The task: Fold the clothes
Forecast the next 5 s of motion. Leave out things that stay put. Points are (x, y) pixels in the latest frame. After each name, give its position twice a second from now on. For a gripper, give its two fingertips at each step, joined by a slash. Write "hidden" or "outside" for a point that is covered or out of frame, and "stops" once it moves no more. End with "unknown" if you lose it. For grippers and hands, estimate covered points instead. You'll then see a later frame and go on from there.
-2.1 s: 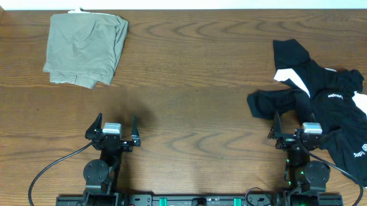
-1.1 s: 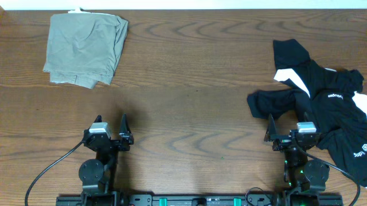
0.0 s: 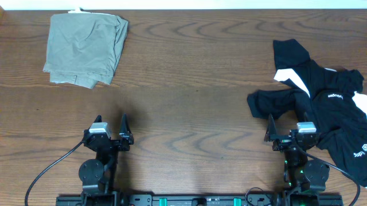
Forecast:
black polo shirt: (325, 105) (325, 105) (325, 105) (325, 105) (325, 105) (325, 105) (325, 105) (325, 105) (320, 104) (310, 102) (300, 100)
white garment: (339, 103) (339, 103) (339, 103) (339, 103) (339, 103) (339, 103) (339, 103) (339, 103) (340, 105) (341, 108) (342, 111)
robot's right gripper: (271, 114)/(303, 113) (257, 118)/(283, 113) (251, 122)/(263, 120) (262, 120)/(281, 118) (301, 84)/(331, 102) (326, 89)/(351, 108) (332, 87)/(351, 107) (318, 91)/(338, 110) (327, 96)/(336, 104) (325, 74)/(325, 74) (255, 59)/(255, 59)

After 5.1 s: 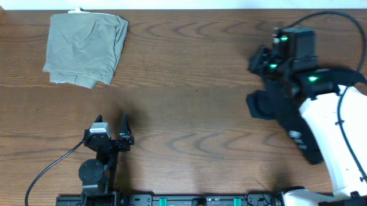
black polo shirt: (298, 100) (260, 93) (244, 95) (224, 97) (223, 96) (218, 96) (214, 98) stops
white garment: (342, 112) (333, 115) (329, 113) (325, 112) stops
plain black garment: hidden (304, 114) (300, 117) (295, 120) stops
robot's right gripper: (246, 58)/(246, 58) (194, 69)/(194, 69) (179, 64)/(179, 64) (160, 73)/(160, 73) (178, 67)/(178, 67) (150, 64)/(150, 64) (151, 73)/(158, 72) (231, 59)/(250, 67) (296, 79)/(314, 95) (289, 89)/(307, 103) (300, 99)/(300, 100)

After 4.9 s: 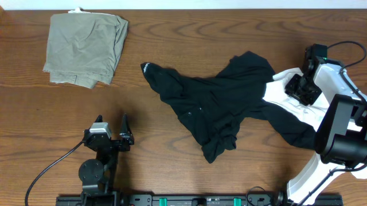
black polo shirt: (213, 99) (225, 100) (233, 102) stops
white garment: (322, 112) (331, 111) (343, 109) (345, 108) stops
plain black garment: (294, 121) (299, 122) (309, 119) (309, 117) (309, 114) stops
robot's right gripper: (294, 97)/(300, 101) (320, 106)/(320, 106) (355, 89)/(356, 90) outside outside (365, 71)/outside (299, 79)/(323, 97) (291, 109)/(311, 128) (298, 116)/(311, 129) (299, 118)/(318, 136) (306, 125)/(308, 127)

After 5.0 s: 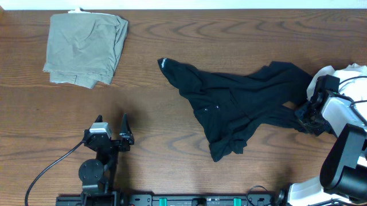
white garment: (347, 107) (345, 109) (330, 120) (330, 119) (328, 120) (327, 121) (327, 121) (327, 121) (334, 126) (339, 129) (340, 129)
plain black garment: (310, 113) (315, 103) (309, 95) (325, 97) (325, 104) (325, 107) (325, 107) (325, 107) (330, 109) stops
dark garment with grey and red band: hidden hidden (345, 163) (339, 164) (339, 163) (339, 162) (339, 162) (339, 162) (348, 171) (355, 179) (355, 179)
robot's right gripper: (305, 124)/(309, 128) (312, 96)/(312, 96) (320, 70)/(320, 70) outside (362, 89)/outside (309, 75)/(318, 80) (300, 88)/(300, 88) (320, 101)/(320, 101) (342, 113)/(342, 113) outside (287, 75)/(297, 81)

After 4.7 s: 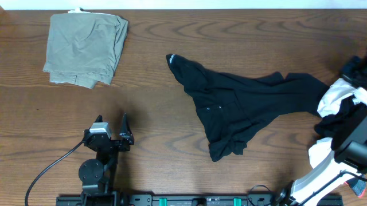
black polo shirt: (235, 104) (235, 104) (235, 104) (230, 104) (224, 91) (217, 72) (217, 68) stops
robot's right gripper: (347, 80)/(350, 82) (243, 83)/(267, 87) (223, 107)/(248, 107) (219, 107)/(241, 106) (223, 100)/(223, 100) (216, 57)/(216, 57) (209, 49)/(227, 57) (270, 66)/(275, 69) (292, 84)/(292, 84) (290, 84)/(290, 84) (287, 88)/(287, 88)

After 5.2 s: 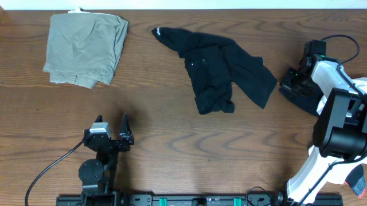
white garment: (341, 129) (342, 129) (345, 137) (350, 144) (357, 149) stops
plain black garment: (332, 110) (335, 111) (341, 117) (348, 123) (353, 126) (349, 126) stops
robot's right gripper: (289, 90)/(289, 90) (306, 103)/(306, 103) (330, 118)/(330, 118) (350, 129)/(350, 129) (359, 127)/(363, 130) (316, 66)/(332, 80) (243, 66)/(266, 75) (223, 79)/(251, 76) (243, 85)/(272, 87) (255, 82)/(283, 88) (252, 92)/(278, 98)

